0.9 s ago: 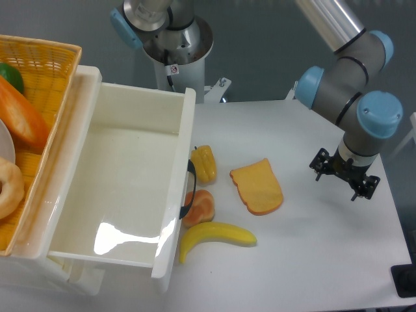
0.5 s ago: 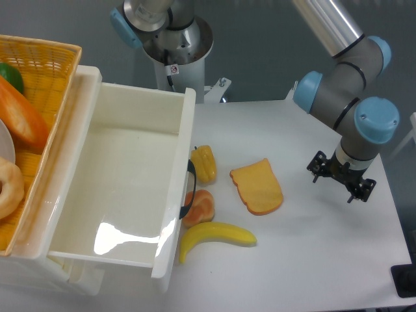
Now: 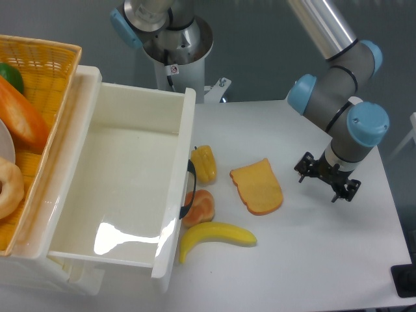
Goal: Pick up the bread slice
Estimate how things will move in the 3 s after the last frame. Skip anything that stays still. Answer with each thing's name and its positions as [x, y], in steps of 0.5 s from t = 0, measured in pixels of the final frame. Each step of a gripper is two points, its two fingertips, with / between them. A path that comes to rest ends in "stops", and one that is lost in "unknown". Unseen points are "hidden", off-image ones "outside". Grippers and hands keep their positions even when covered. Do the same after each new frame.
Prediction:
bread slice: [257, 187] [257, 187] [257, 187] [257, 187] [258, 187] [265, 187] [274, 190]
gripper: [333, 199]/[303, 181] [326, 194]/[295, 179] [298, 199]/[268, 185] [291, 200]/[263, 186] [282, 198]/[266, 191] [276, 195]/[276, 195] [297, 197]/[297, 197]

